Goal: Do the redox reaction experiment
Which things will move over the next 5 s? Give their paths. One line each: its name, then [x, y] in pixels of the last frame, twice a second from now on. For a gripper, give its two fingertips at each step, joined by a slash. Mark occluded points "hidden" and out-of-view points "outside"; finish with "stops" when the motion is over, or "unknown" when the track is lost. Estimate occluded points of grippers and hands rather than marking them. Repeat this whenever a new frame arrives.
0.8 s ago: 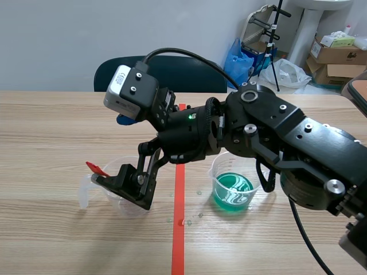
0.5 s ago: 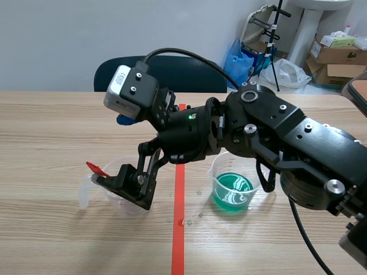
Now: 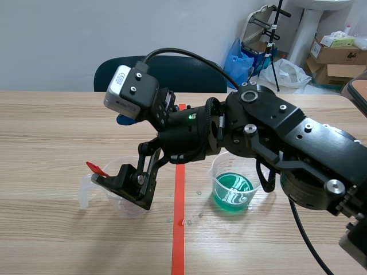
red plastic spoon: [100, 171] [100, 171] [100, 171] [100, 171] [100, 171] [99, 174] [95, 180] [89, 205] [87, 212] stops
robot's right gripper: [98, 172]/[121, 119] [98, 172]/[121, 119] [98, 172]/[121, 119] [98, 172]/[121, 119] [98, 172]/[121, 119] [98, 172]/[121, 119] [94, 184]/[118, 129] [86, 209]/[112, 141] [101, 211]/[123, 143] [103, 202]/[125, 130] [131, 167]/[164, 106]

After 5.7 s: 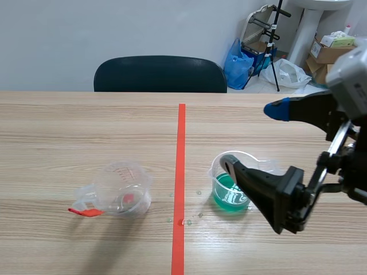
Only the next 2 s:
robot's right gripper: [236, 155]/[276, 109] [288, 151]/[333, 106] [286, 132]/[339, 89] [289, 128]/[343, 87] [289, 122]/[344, 83]

